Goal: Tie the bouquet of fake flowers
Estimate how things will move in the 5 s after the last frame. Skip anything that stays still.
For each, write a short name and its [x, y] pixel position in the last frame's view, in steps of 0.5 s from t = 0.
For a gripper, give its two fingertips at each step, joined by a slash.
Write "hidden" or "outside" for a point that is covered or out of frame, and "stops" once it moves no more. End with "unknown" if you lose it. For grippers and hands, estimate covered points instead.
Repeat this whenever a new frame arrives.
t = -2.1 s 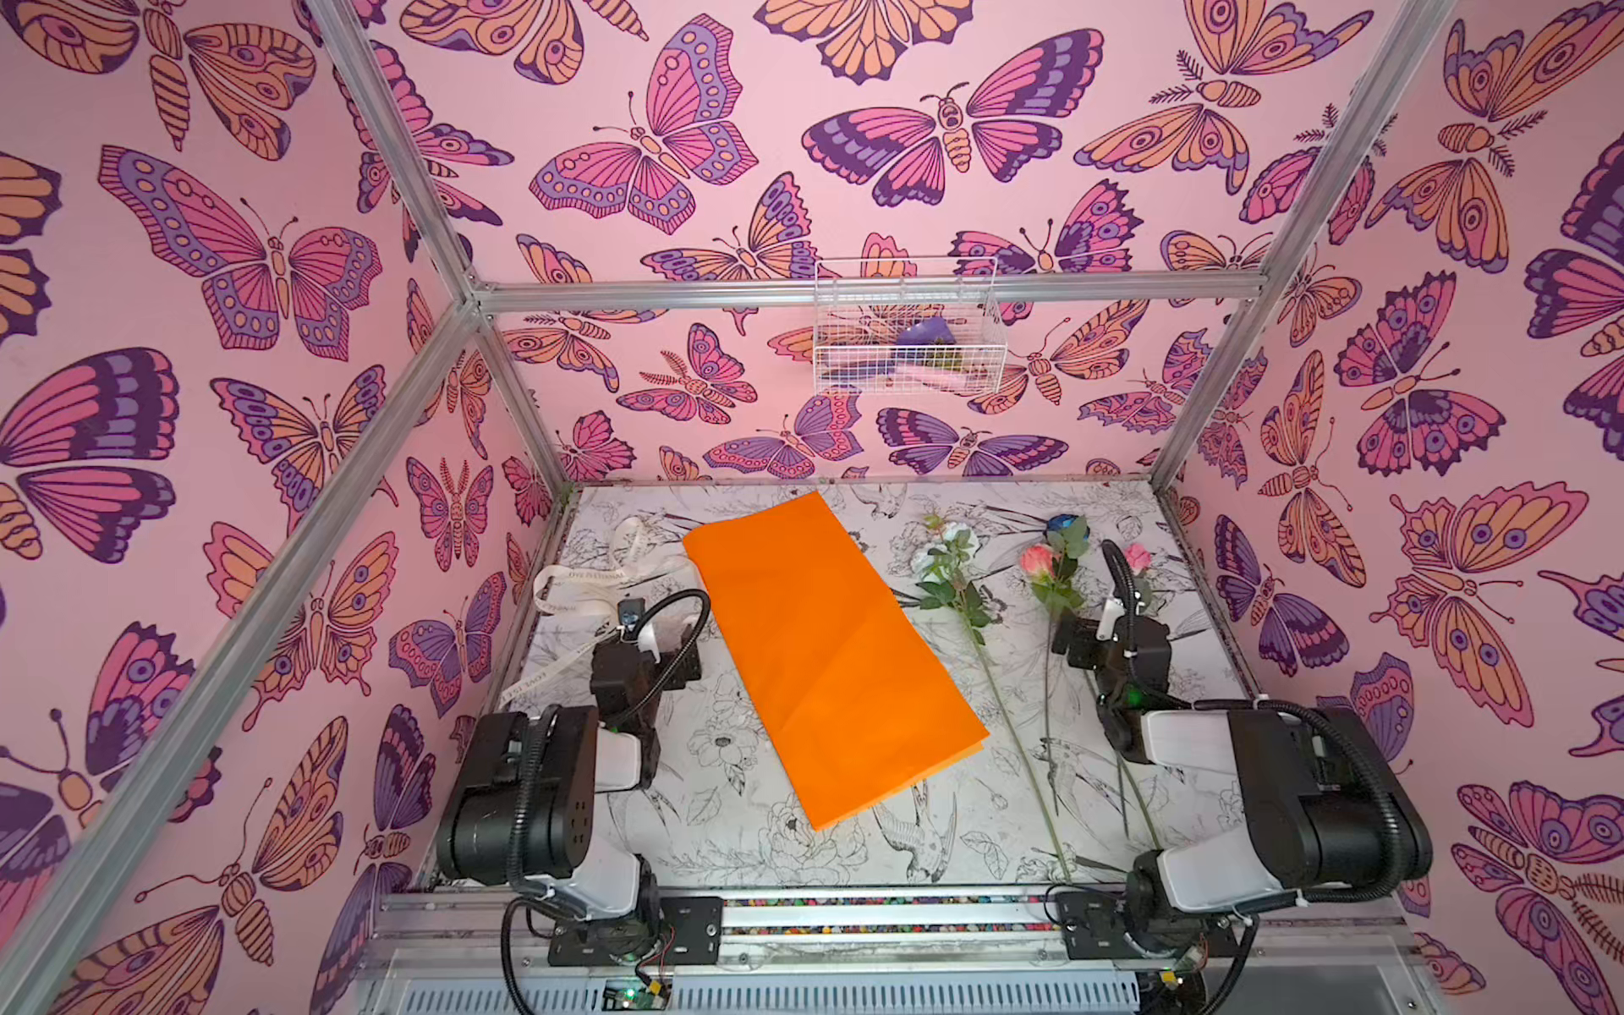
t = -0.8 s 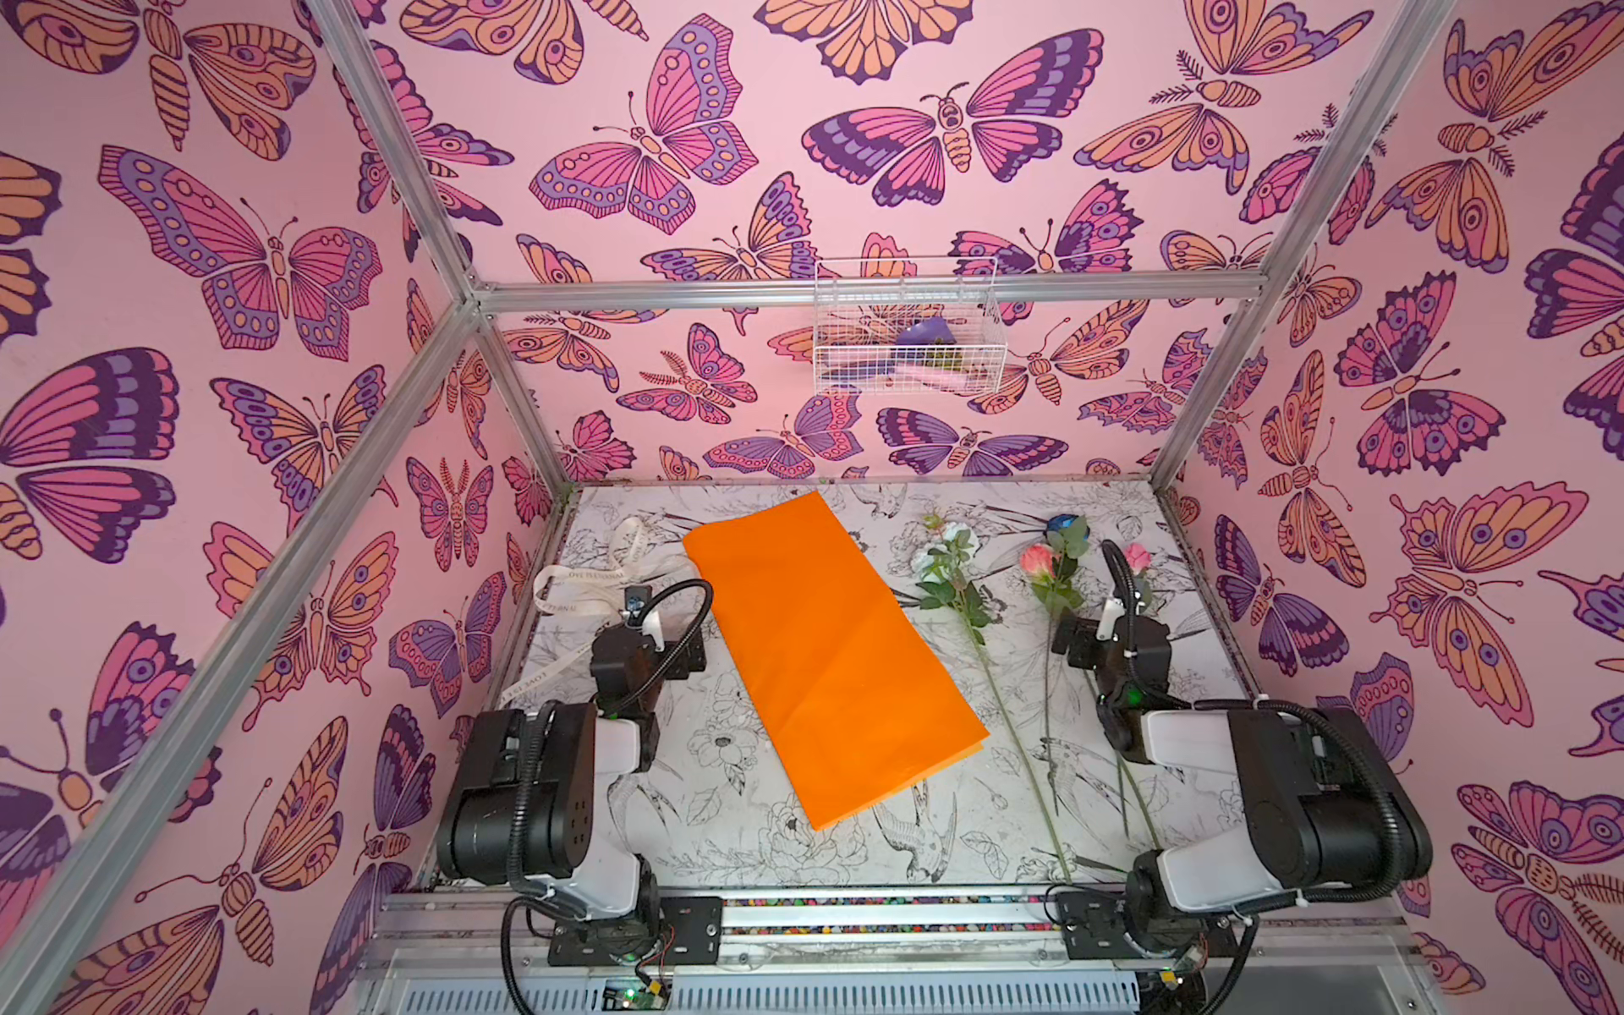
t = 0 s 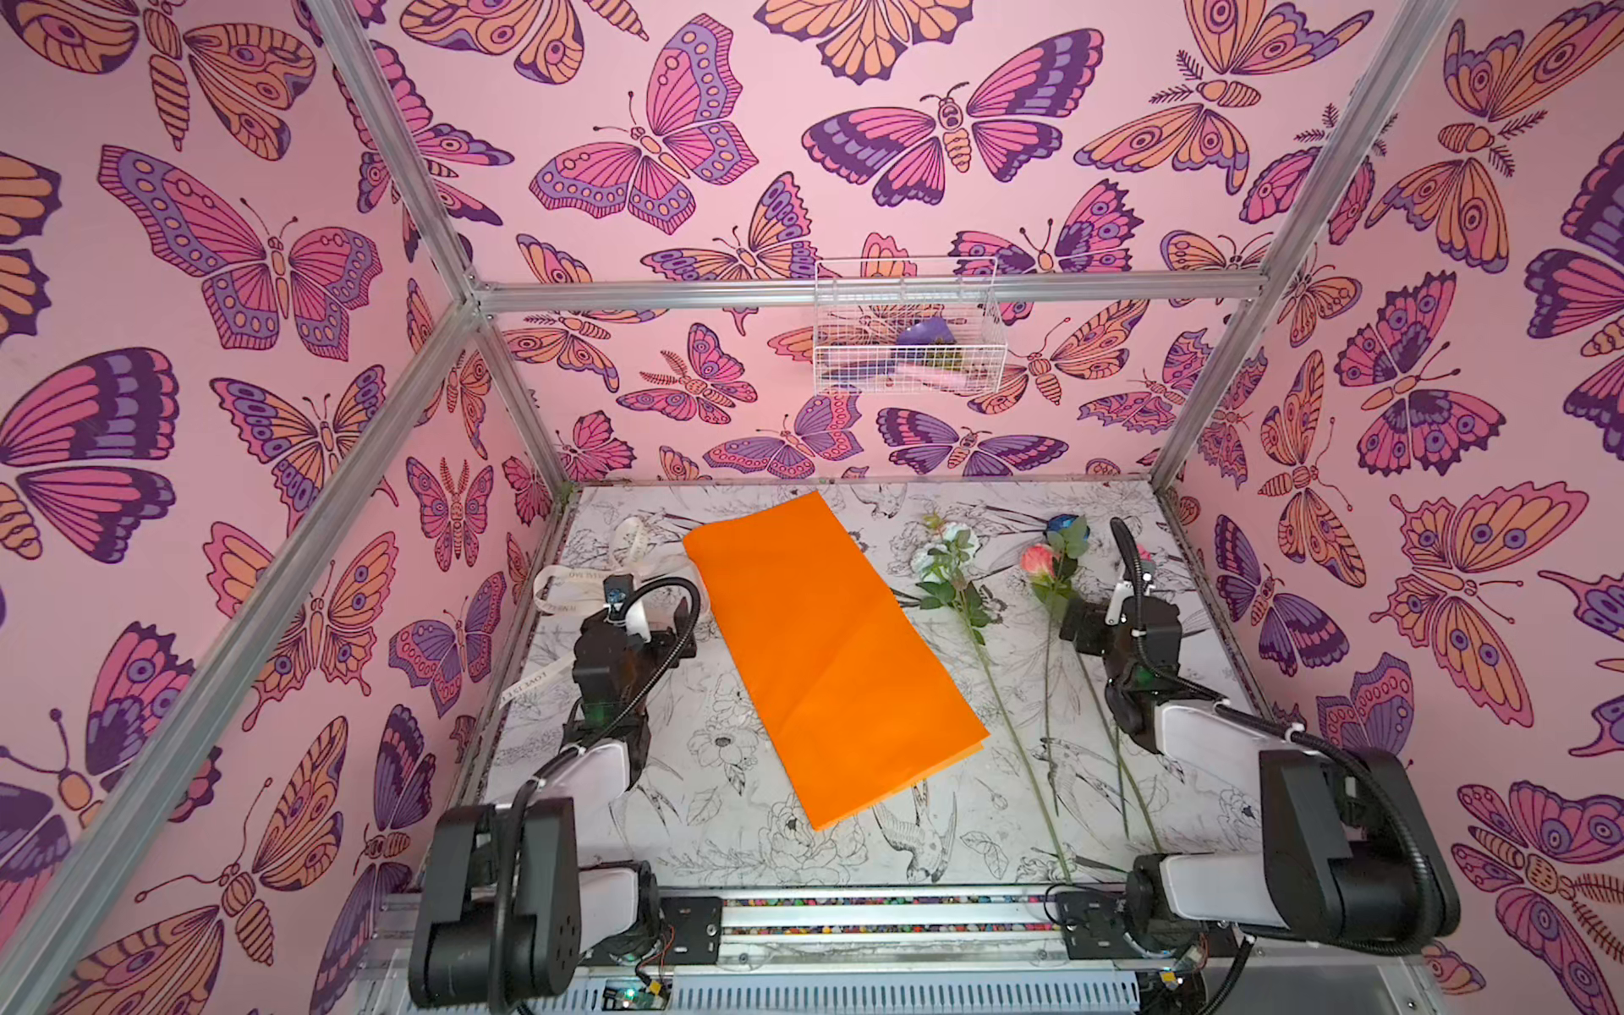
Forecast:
orange wrapping paper: [830, 655] [830, 655] [830, 655] [834, 652] [854, 638] [857, 636] [853, 642] [853, 645] stops
robot's left gripper: [619, 605]/[683, 601] [639, 622]/[695, 601] [705, 663]/[759, 642] [732, 671]/[777, 652] [765, 644]/[791, 635] [766, 642]/[787, 636] [769, 641]/[786, 636] [768, 641]/[786, 636] [768, 641]/[786, 636] [766, 640]/[789, 633] [783, 627]/[831, 639]
robot's right gripper: [1074, 598]/[1138, 608] [1060, 601]/[1128, 613] [951, 618]/[1016, 616] [889, 658]/[949, 652] [915, 657]/[971, 660] [926, 657]/[980, 667] [899, 654]/[941, 667] [889, 644]/[918, 657] [896, 648]/[924, 661] [912, 654]/[921, 658] [912, 647]/[912, 647]

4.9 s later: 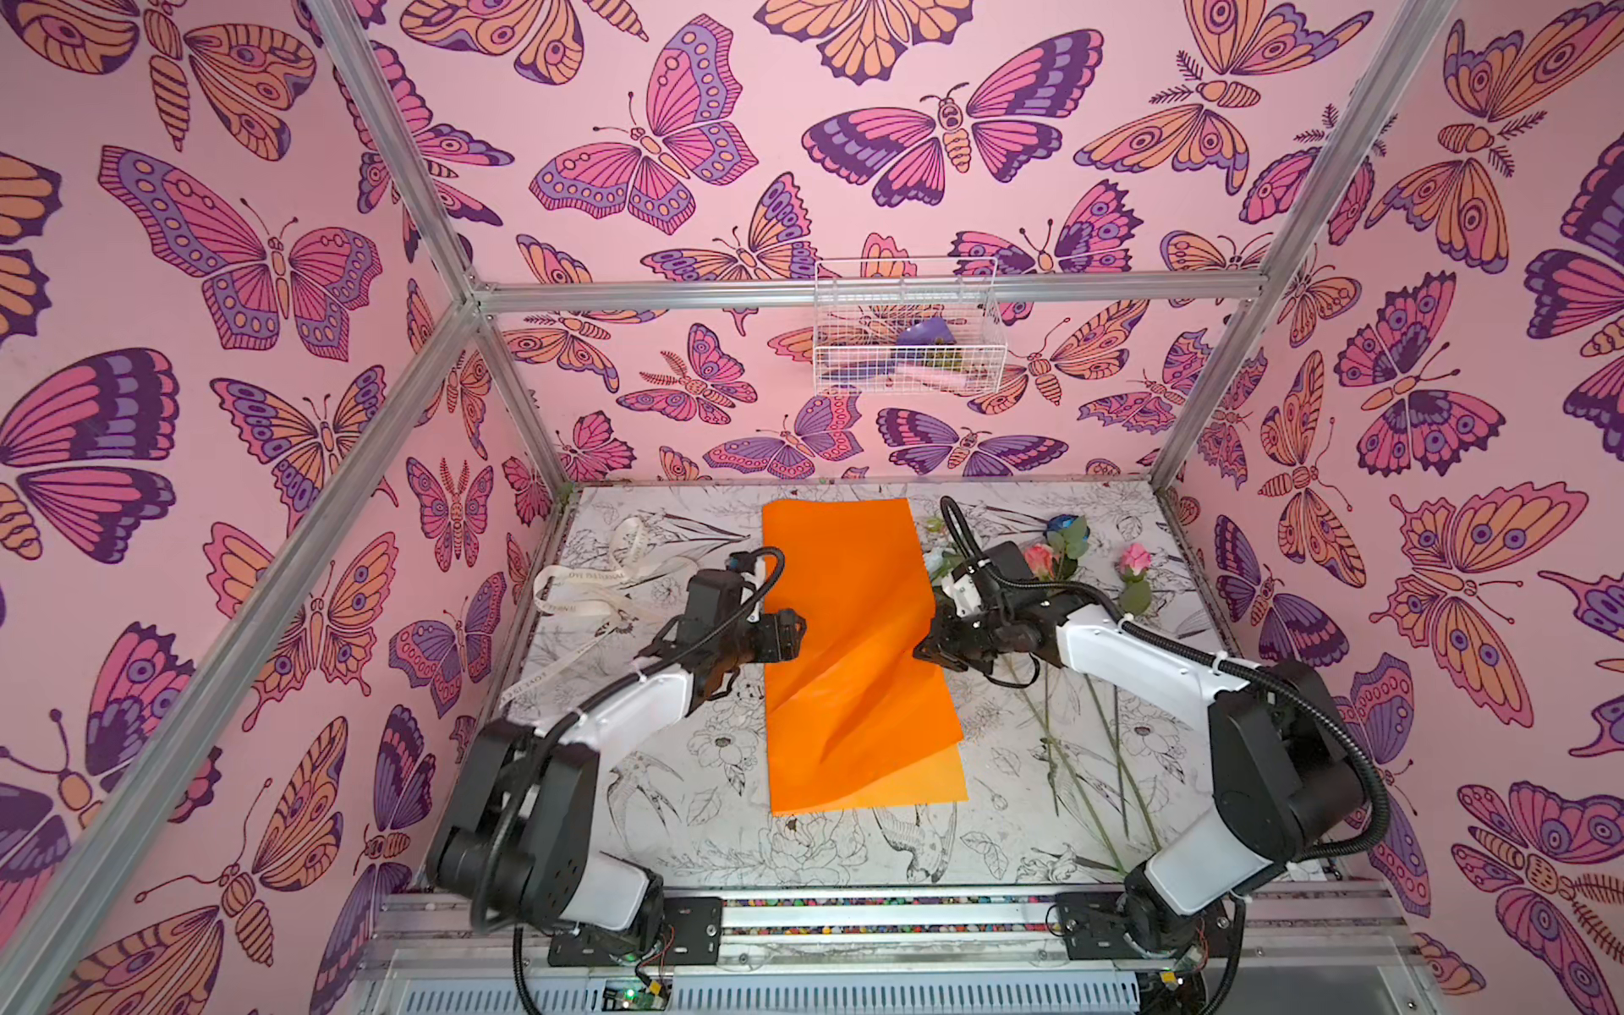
orange wrapping paper: [855, 660] [845, 642] [843, 642] [853, 645] [865, 651] [858, 654] [848, 662] [822, 655] stops
robot's left gripper: [765, 627]/[806, 626] [866, 664]/[906, 730] [877, 672]/[902, 722] [881, 667]/[881, 668] [837, 623]/[838, 623] [810, 634]/[811, 635] [772, 628]/[773, 628] [694, 636]/[696, 636] [690, 658]/[691, 657] [694, 635]/[695, 635] [676, 620]/[677, 620]
robot's right gripper: [914, 653]/[914, 654] [895, 622]/[895, 622] [892, 618]/[892, 618] [895, 602]/[916, 615] [977, 591]/[1007, 601] [907, 655]/[938, 650] [887, 677]/[914, 668] [907, 699]/[933, 694] [946, 726]/[968, 727] [973, 715]/[1002, 722] [912, 620]/[946, 620]

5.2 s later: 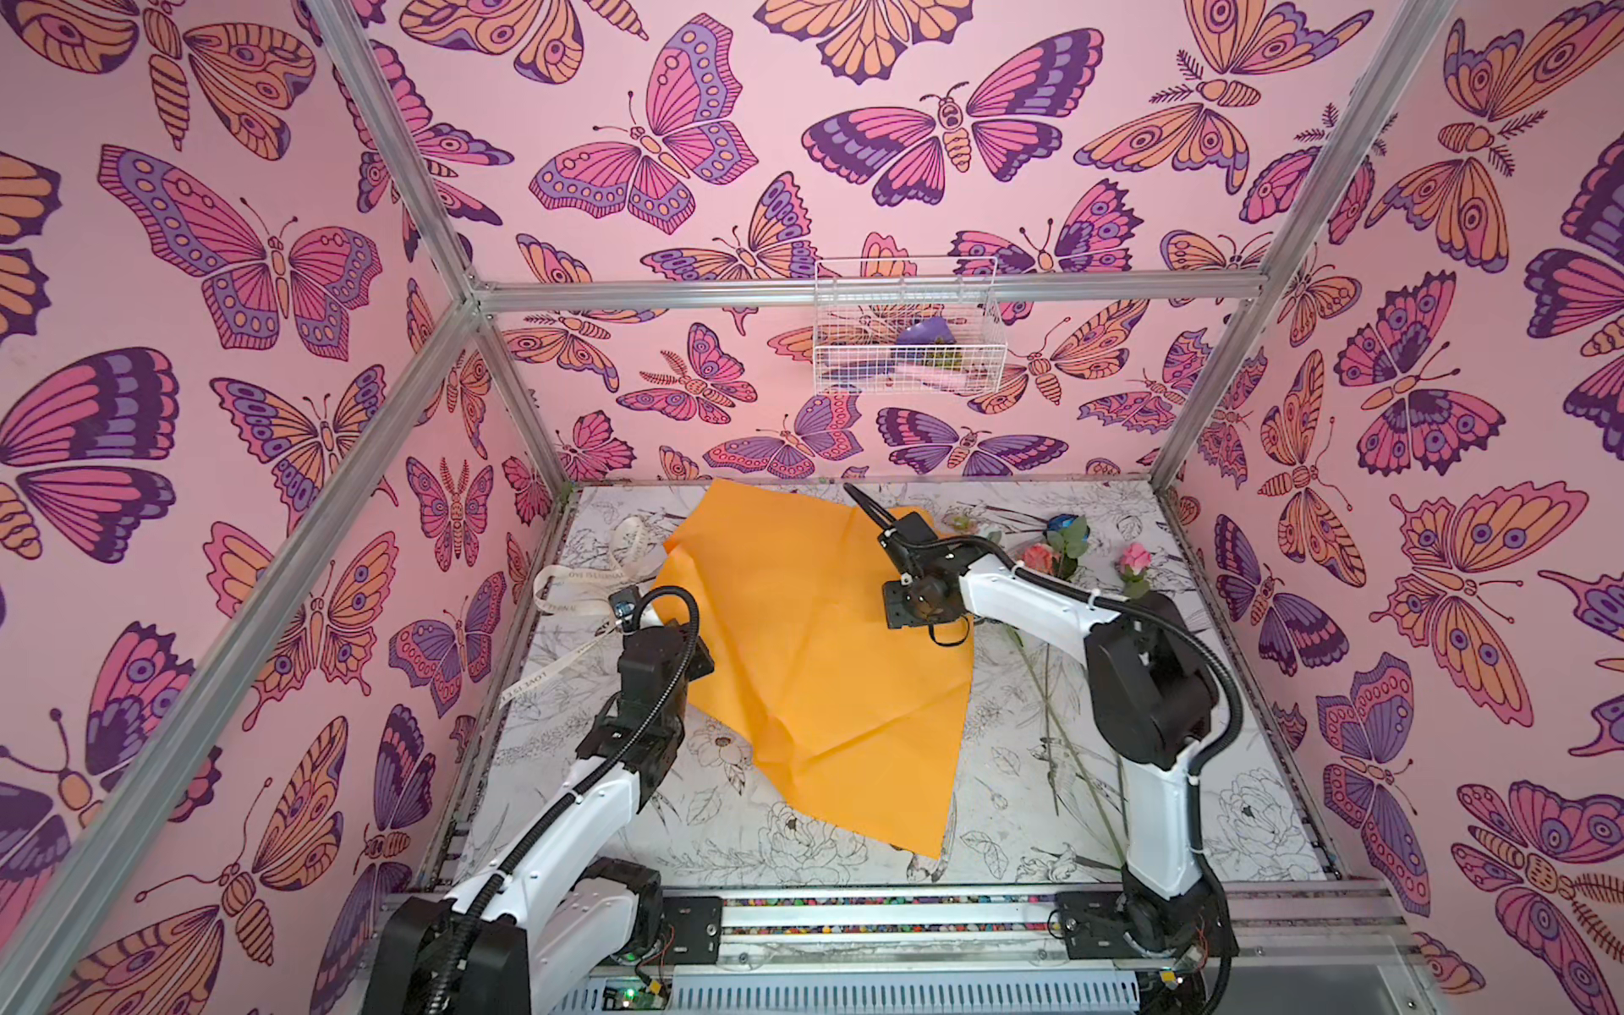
orange wrapping paper: [825, 650] [820, 650] [837, 640] [850, 638] [850, 643] [849, 645] [848, 645] [846, 651] [840, 683] stops
white fake flower: [1020, 639] [1026, 639] [1041, 636] stops
robot's left gripper: [673, 623]/[674, 623] [662, 625]/[663, 624] [675, 603]/[676, 602] [698, 579]/[699, 579] [677, 579]/[701, 564] [647, 600]/[693, 570] [690, 665]/[732, 638] [719, 655]/[759, 631] [745, 655]/[784, 633] [768, 634]/[795, 616] [758, 634]/[799, 611]
robot's right gripper: [890, 614]/[922, 610] [910, 632]/[941, 630] [953, 658]/[985, 664] [975, 684]/[1008, 695] [969, 667]/[1006, 678] [1012, 643]/[1053, 654] [996, 719]/[1032, 739] [975, 719]/[976, 719] [970, 748]/[971, 748] [974, 756]/[995, 775] [1046, 679]/[1077, 697]

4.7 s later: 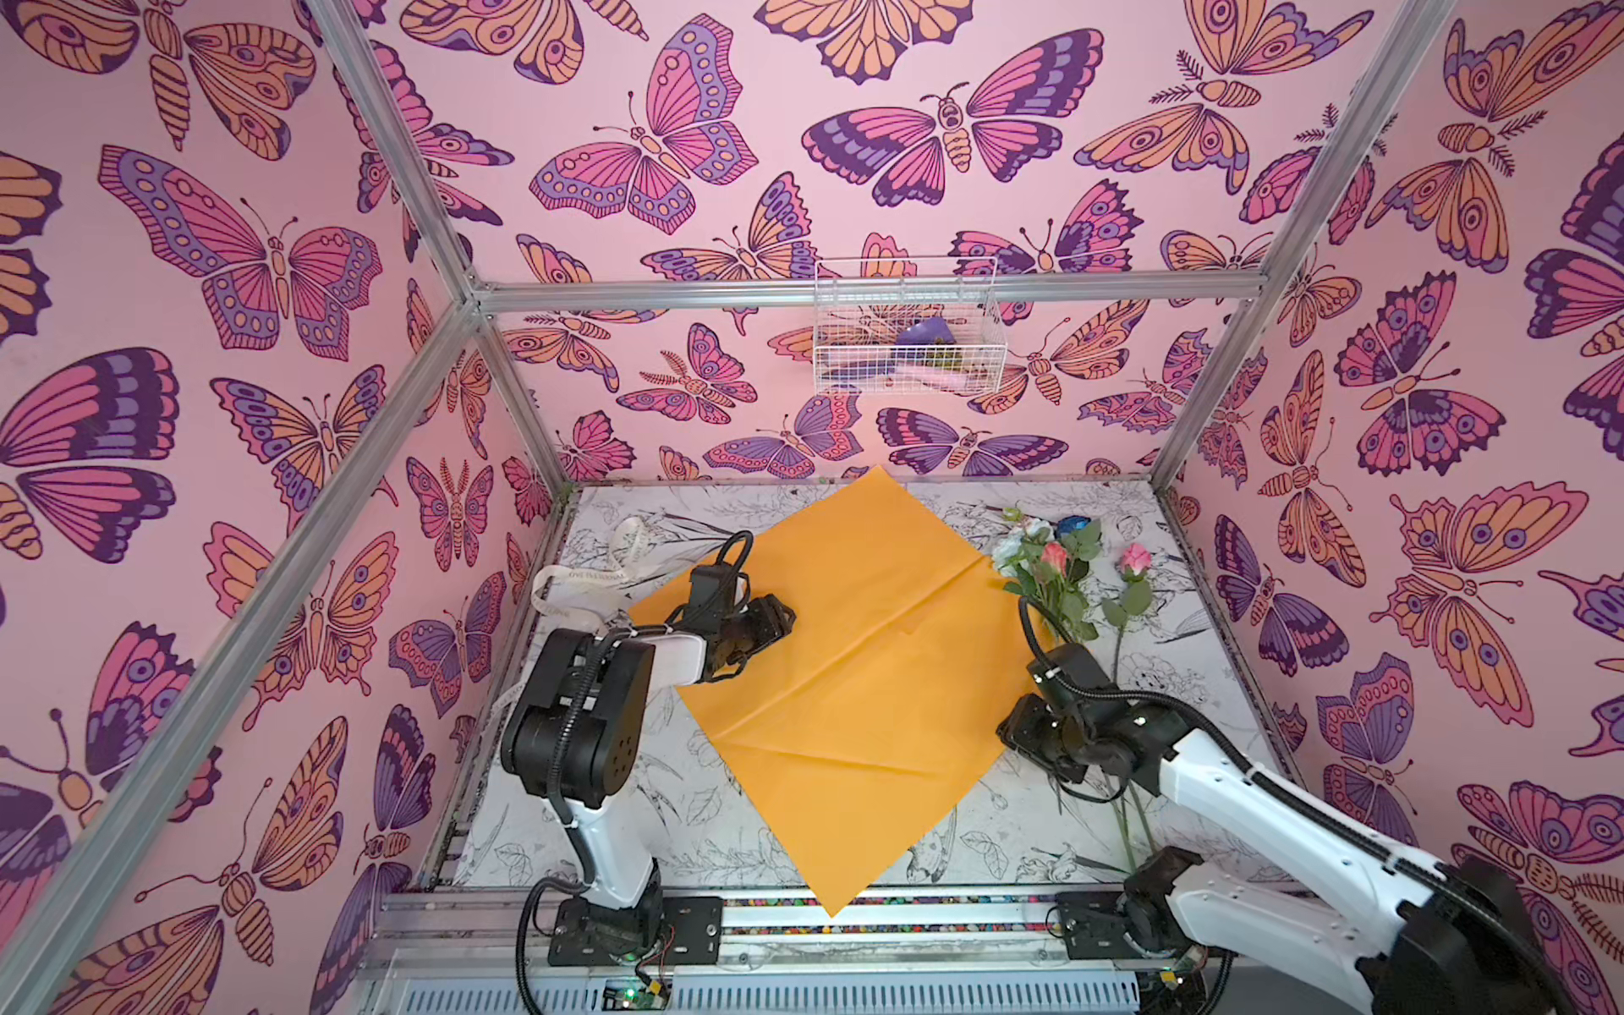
white fake flower: [1048, 634] [1048, 634] [1048, 634] [1048, 628] [1056, 610] [999, 560] [908, 531] [854, 548] [837, 566] stops
robot's left gripper: [768, 634]/[795, 616] [746, 622]/[792, 600] [678, 667]/[728, 636] [664, 683]/[711, 646] [661, 685]/[707, 645] [661, 685]/[707, 645] [670, 686]/[715, 646] stops
robot's right gripper: [999, 730]/[1026, 749] [1070, 680]/[1100, 695] [1062, 701]/[1091, 713] [1061, 706]/[1078, 712] [1061, 680]/[1064, 680] [1006, 618]/[1009, 618] [883, 588]/[885, 588] [838, 586]/[840, 587] [828, 602]/[845, 606] [894, 592]/[920, 593] [1043, 650]/[1069, 657]

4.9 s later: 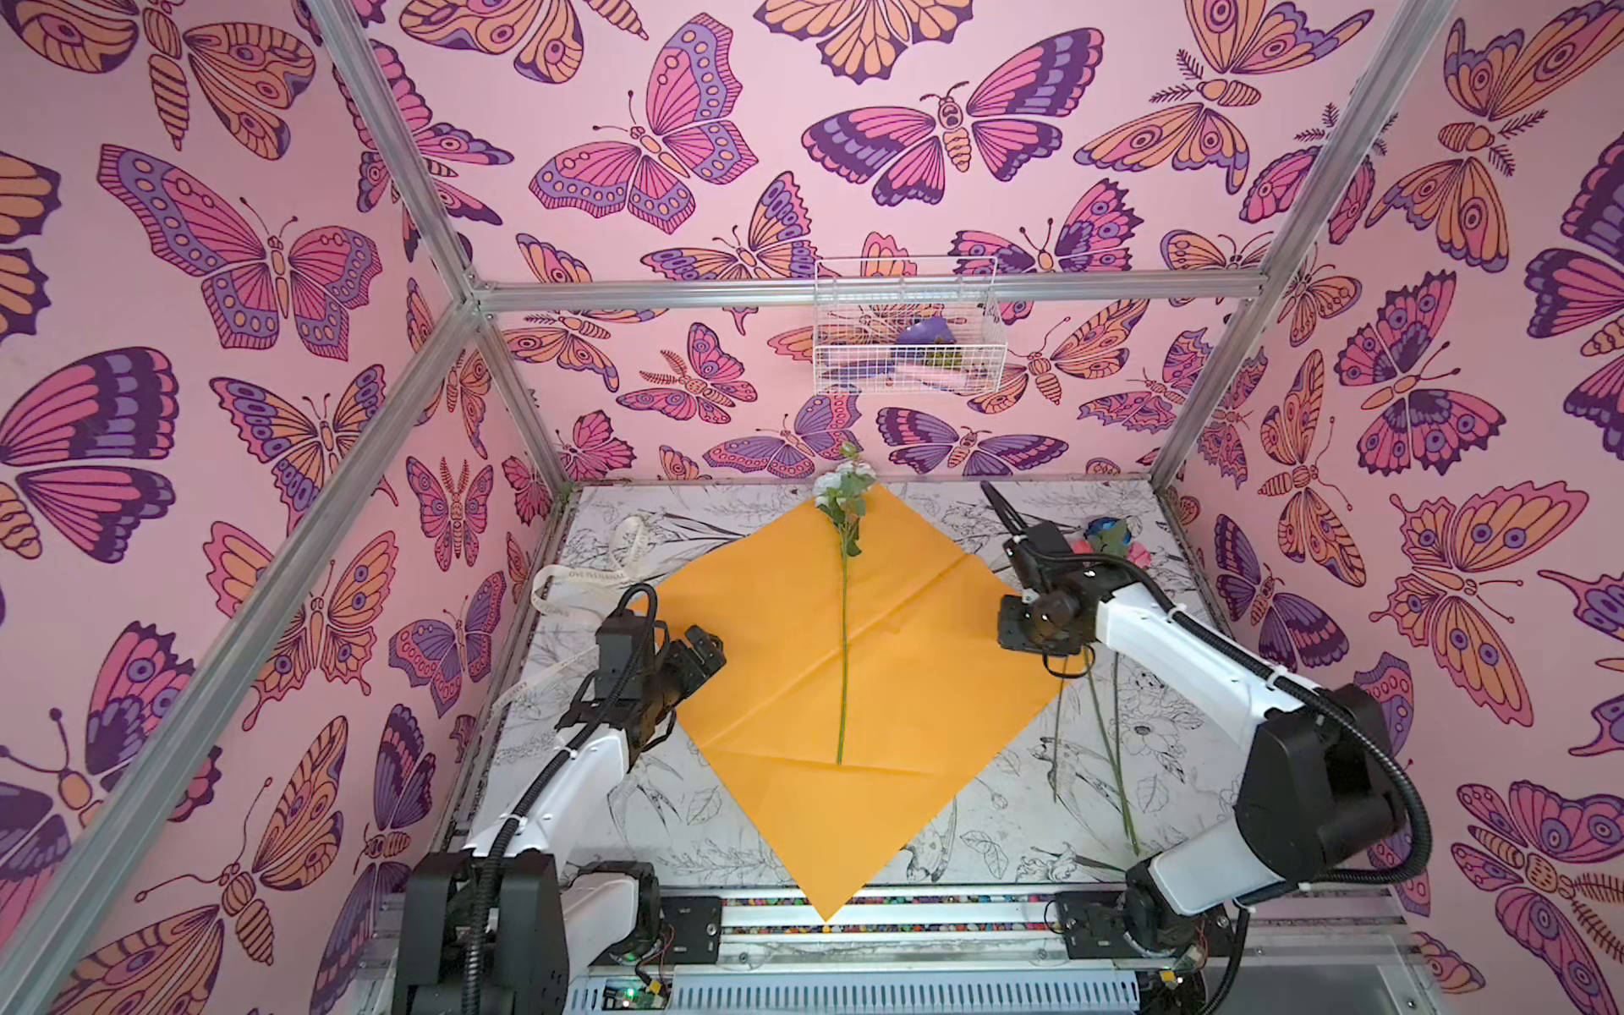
blue fake rose: [1081, 612] [1080, 612] [1080, 602] [1063, 562] [960, 558] [885, 562] [865, 572] stops
robot's right gripper: [1007, 637]/[1033, 642] [1067, 657]/[1086, 664] [1063, 651]/[1064, 651] [1057, 593]/[1058, 594] [919, 584]/[920, 585] [868, 592]/[869, 593] [848, 607]/[856, 610] [873, 607]/[889, 612] [995, 610]/[1014, 614] [1092, 663]/[1112, 670] [1092, 702]/[1113, 710]

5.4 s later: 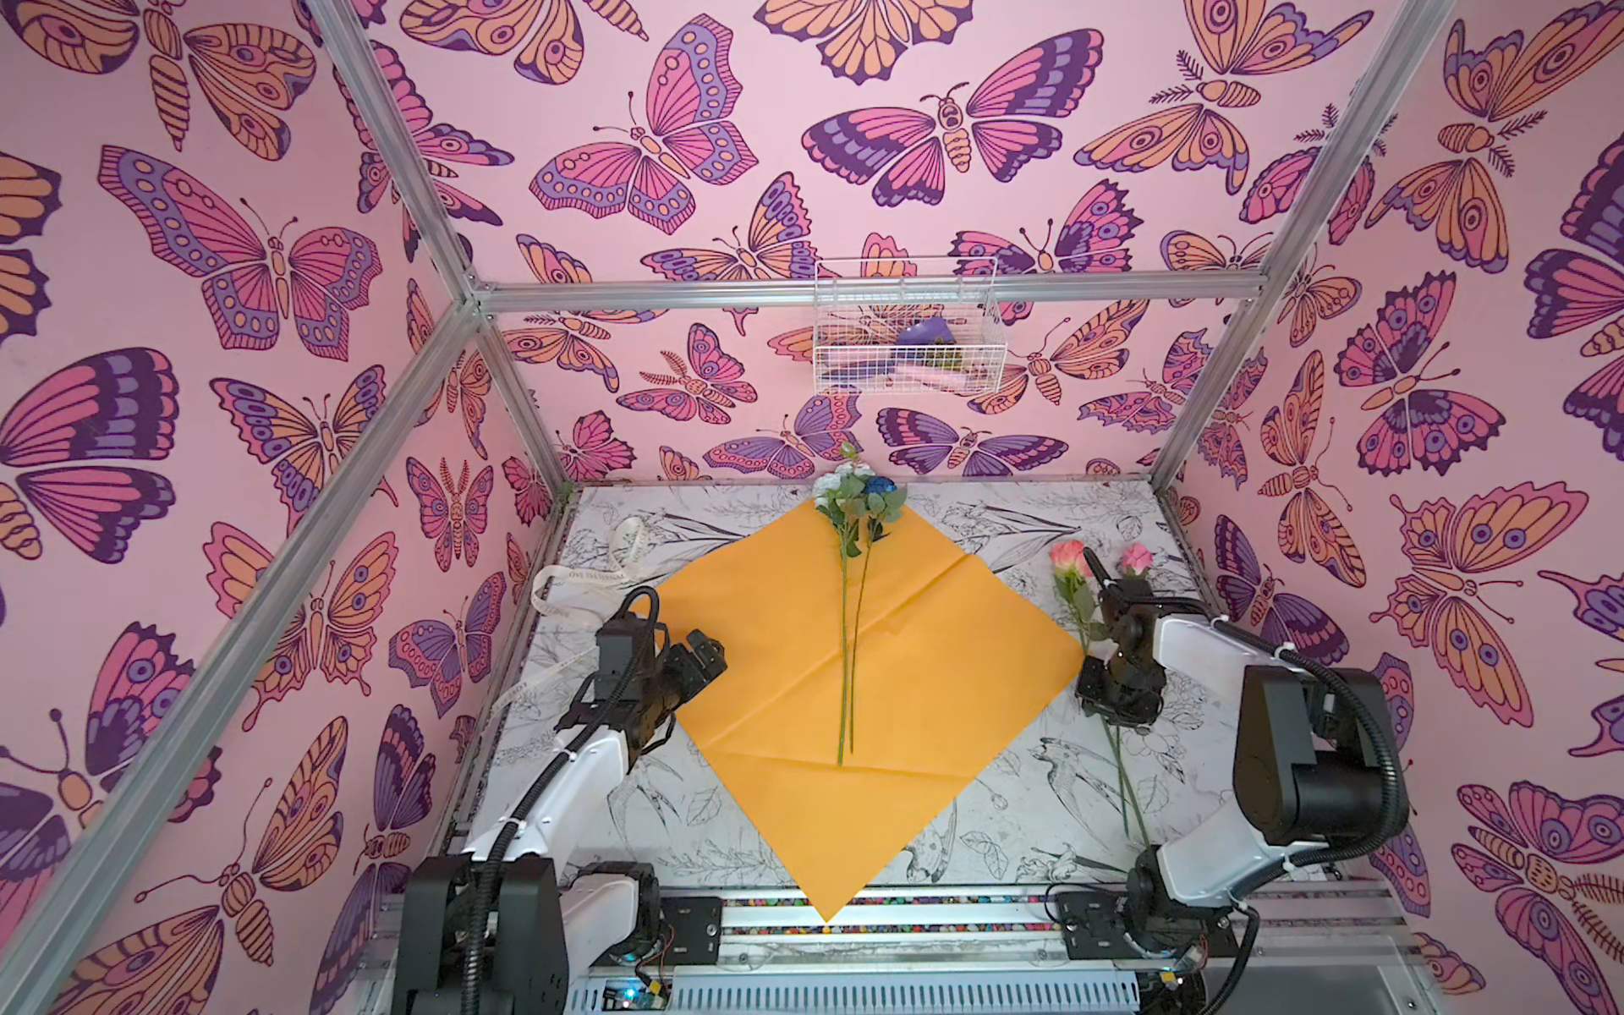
coral fake rose: [1091, 652] [1091, 652] [1096, 638] [1076, 596] [988, 550] [900, 531] [878, 540] [870, 558] stops
robot's right gripper: [1087, 714]/[1105, 722] [1089, 714]/[1099, 717] [1091, 710]/[1093, 710] [1067, 663]/[1068, 663] [975, 612]/[977, 612] [884, 596]/[885, 596] [868, 612]/[869, 612] [863, 619]/[880, 623] [938, 604]/[958, 607] [1109, 660]/[1138, 676] [1138, 681]/[1173, 708]

